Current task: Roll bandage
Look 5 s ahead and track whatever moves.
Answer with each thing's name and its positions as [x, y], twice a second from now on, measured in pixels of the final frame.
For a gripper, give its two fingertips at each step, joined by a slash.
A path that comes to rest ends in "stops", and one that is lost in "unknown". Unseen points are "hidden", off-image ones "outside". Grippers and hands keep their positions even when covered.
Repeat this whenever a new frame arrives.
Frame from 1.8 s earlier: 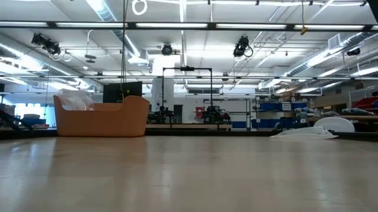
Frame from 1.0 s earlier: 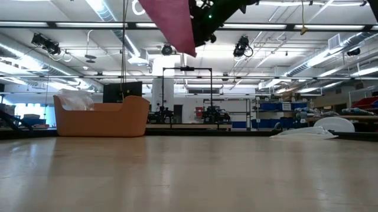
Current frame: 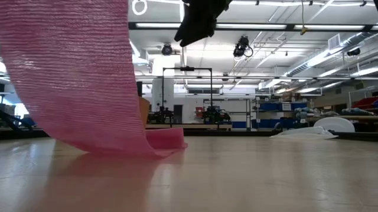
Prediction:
pink bandage roll: [83, 79] [94, 81] [103, 88] [142, 83] [159, 74] [155, 70] [148, 70] [147, 64] [144, 53] [149, 28] [156, 9]
robot's right gripper: [176, 39]/[180, 45] [225, 40]/[224, 45] [232, 71]/[228, 78] [250, 64]/[239, 74] [249, 58]/[236, 68] [222, 32]/[216, 49] [189, 97]/[192, 107] [158, 101]/[159, 111] [146, 106]/[147, 108] [148, 9]/[148, 10] outside

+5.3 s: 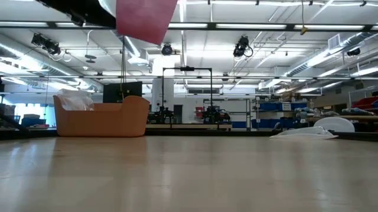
pink bandage roll: [146, 16] [156, 25] [156, 15] hidden hidden hidden [173, 25] [172, 43] [171, 62] [165, 63] [161, 45]
robot's left gripper: [123, 26]/[123, 26] [134, 42]/[134, 42] [132, 21]/[132, 21] outside outside outside outside outside outside outside outside
robot's right gripper: outside outside outside outside [180, 20]/[181, 20] [180, 46]/[183, 49] [173, 34]/[180, 46] [169, 11]/[179, 35] [196, 22]/[202, 41] [217, 16]/[213, 33] [209, 47]/[206, 62]

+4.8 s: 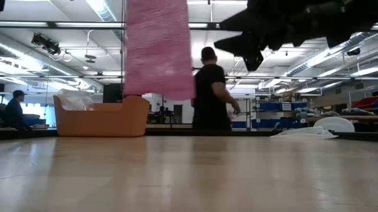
pink bandage roll: [158, 47] [165, 41] [160, 42] [160, 42] [160, 42] [163, 43] [163, 42] [162, 35] [157, 12] [149, 15] [147, 19]
robot's left gripper: outside outside outside outside outside outside outside outside outside [125, 27]/[125, 27] [122, 26]/[122, 26]
robot's right gripper: [218, 27]/[213, 45] [191, 50]/[190, 68] [183, 61]/[184, 77] [191, 65]/[194, 80] [187, 47]/[187, 67] [186, 59]/[188, 74] [181, 62]/[184, 76] [166, 77]/[169, 84] outside outside outside

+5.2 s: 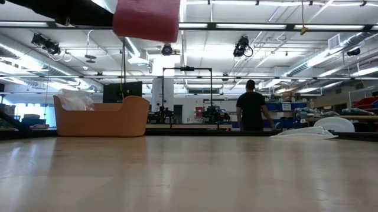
pink bandage roll: [146, 19] [153, 12] [159, 5] [105, 2] [120, 16] [157, 21] [173, 15] [176, 8] [166, 2] [155, 11] [147, 15]
robot's left gripper: [123, 23]/[123, 23] outside outside outside outside outside outside outside outside [132, 30]/[132, 30] [122, 20]/[122, 20]
robot's right gripper: outside outside outside/[164, 2] outside outside/[204, 6] [202, 8]/[200, 35] [174, 15]/[178, 37] [177, 20]/[177, 21] outside outside outside

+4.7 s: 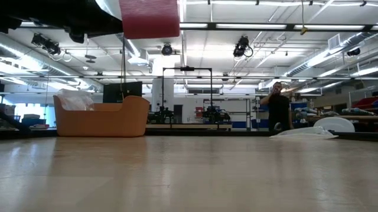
pink bandage roll: [150, 16] [145, 14] [140, 11] [138, 7] [139, 4] [139, 1] [140, 1] [139, 1] [138, 1] [149, 3] [156, 4]
robot's left gripper: [129, 28]/[129, 28] [119, 9]/[119, 9] outside outside outside outside outside outside outside outside outside
robot's right gripper: outside outside [138, 0]/[145, 13] outside/[187, 5] outside/[186, 13] outside/[170, 3] outside/[172, 19] [169, 9]/[174, 31] [173, 8]/[177, 33] [172, 2]/[179, 26] outside/[174, 11]

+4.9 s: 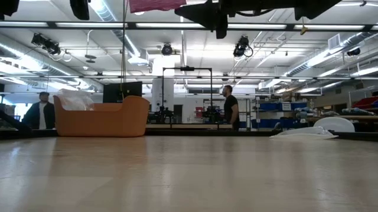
pink bandage roll: [156, 4] [159, 5] [161, 6] [164, 11] [165, 29] [171, 66] [145, 108] [132, 134] [153, 135] [162, 136] [165, 136]
robot's left gripper: outside outside outside [144, 21]/[144, 21] [147, 6]/[147, 6] [146, 33]/[146, 33] [147, 98]/[147, 98] [125, 65]/[125, 65] [122, 81]/[122, 81] [159, 109]/[159, 109] [174, 121]/[174, 121]
robot's right gripper: outside/[174, 10] outside/[172, 9] outside outside [169, 13]/[173, 24] [176, 28]/[181, 45] [183, 40]/[189, 56] [184, 40]/[189, 53] [192, 80]/[193, 82] [200, 92]/[196, 94] [203, 102]/[197, 102]

